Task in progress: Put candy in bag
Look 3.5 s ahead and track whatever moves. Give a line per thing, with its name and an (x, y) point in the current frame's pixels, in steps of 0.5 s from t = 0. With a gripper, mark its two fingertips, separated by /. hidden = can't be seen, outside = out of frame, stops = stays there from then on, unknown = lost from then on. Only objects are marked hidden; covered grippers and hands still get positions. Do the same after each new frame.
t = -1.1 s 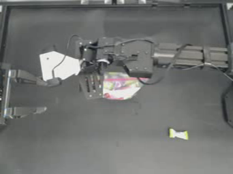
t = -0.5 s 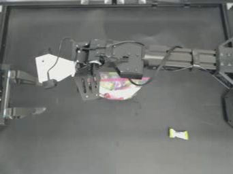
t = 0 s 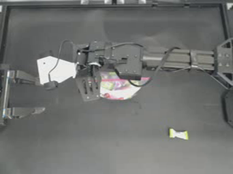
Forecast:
left gripper: (46, 85)/(45, 109) (46, 85)/(45, 109) (46, 85)/(45, 109) (46, 85)/(45, 109) (46, 85)/(45, 109) (46, 85)/(45, 109) (48, 85)/(47, 109) (54, 79)/(54, 102)
right gripper: (102, 80)/(101, 74) (101, 80)/(101, 74) (101, 80)/(100, 75) (101, 80)/(100, 75) (102, 80)/(101, 75) (104, 82)/(103, 70) (109, 84)/(107, 66) (115, 85)/(113, 66)

